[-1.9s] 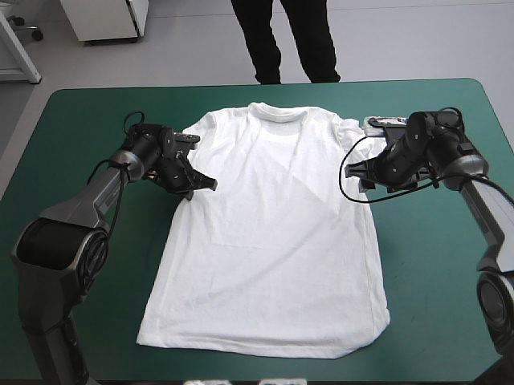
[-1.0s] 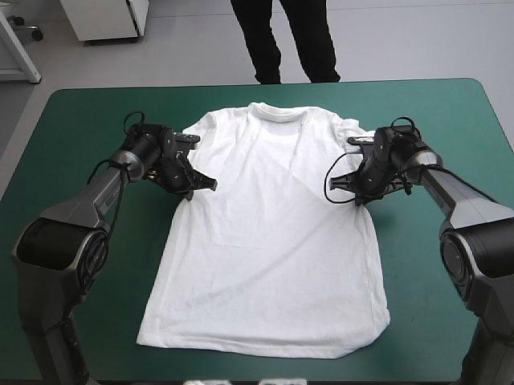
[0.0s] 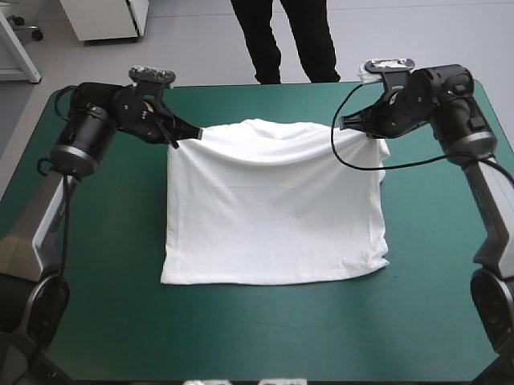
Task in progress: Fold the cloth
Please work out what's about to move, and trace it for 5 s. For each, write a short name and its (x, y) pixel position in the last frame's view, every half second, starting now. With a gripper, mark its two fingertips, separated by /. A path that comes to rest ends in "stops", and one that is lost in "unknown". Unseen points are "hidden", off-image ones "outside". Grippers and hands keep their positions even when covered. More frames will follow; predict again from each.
white T-shirt: (274, 204) (267, 160) (267, 126) (276, 99) (276, 120) (270, 173) (266, 207) (266, 220) stops
left gripper: (169, 144)/(174, 146) (139, 97)/(145, 98) (128, 56)/(134, 57) (151, 38)/(156, 40) (167, 106)/(172, 108) (162, 205)/(167, 207) (153, 258)/(158, 260) (132, 252)/(151, 254) (114, 231)/(143, 233) (117, 232)/(146, 234) (132, 249)/(153, 251)
right gripper: (368, 136)/(373, 136) (386, 102)/(392, 102) (395, 64)/(401, 64) (384, 43)/(389, 43) (369, 108)/(374, 108) (368, 202)/(372, 202) (373, 250)/(379, 250) (379, 236)/(399, 235) (385, 209)/(415, 207) (377, 208)/(408, 207) (371, 214)/(402, 212)

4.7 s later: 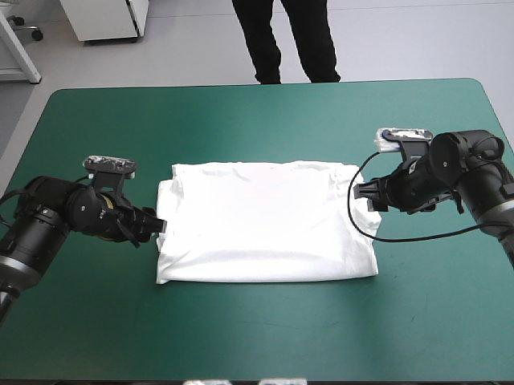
white T-shirt: (266, 222) (266, 222) (266, 222) (266, 222) (266, 222) (266, 222) (266, 221) (267, 190) (268, 187) stops
left gripper: (121, 235)/(149, 237) (138, 257)/(155, 259) (154, 278)/(161, 280) (157, 282)/(162, 284) (158, 282)/(163, 284) (158, 282)/(163, 284) (159, 278)/(164, 280) (156, 204)/(161, 206) (163, 188)/(177, 191) (169, 172)/(192, 176) (190, 165)/(214, 170)
right gripper: (372, 211)/(402, 209) (371, 215)/(402, 214) (370, 219)/(401, 219) (366, 237)/(394, 238) (360, 258)/(385, 260) (356, 275)/(375, 277) (357, 271)/(362, 272) (371, 198)/(376, 198) (360, 181)/(375, 182) (350, 164)/(374, 166) (356, 155)/(382, 157)

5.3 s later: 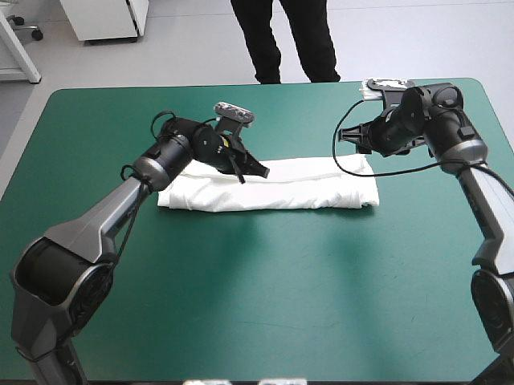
white T-shirt: (269, 184) (269, 184) (269, 184) (269, 184) (264, 183) (260, 181) (250, 180) (239, 179) (226, 181) (219, 184) (219, 184)
left gripper: (220, 171)/(243, 176) (242, 192)/(264, 199) (243, 192)/(265, 200) (243, 192)/(266, 200) (243, 192)/(266, 200) (243, 192)/(266, 200) (209, 194)/(235, 201) (168, 196)/(199, 203) (120, 210)/(158, 217) (97, 223)/(138, 228) (99, 223)/(140, 229)
right gripper: (358, 153)/(384, 156) (364, 148)/(385, 155) (357, 164)/(381, 170) (351, 179)/(377, 185) (343, 171)/(359, 176) (334, 164)/(341, 167) (308, 158)/(313, 161) (279, 153)/(284, 155) (234, 161)/(242, 163) (212, 169)/(232, 167) (231, 161)/(257, 157)

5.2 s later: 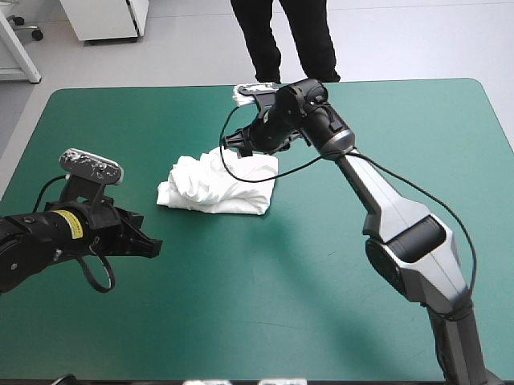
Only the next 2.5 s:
white T-shirt: (219, 184) (219, 184) (220, 184) (236, 184) (322, 187) (412, 202)
right gripper: (240, 157)/(267, 154) (259, 189)/(284, 184) (256, 195)/(278, 192) (279, 191)/(283, 189) (367, 192)/(372, 191) (459, 223)/(463, 224)

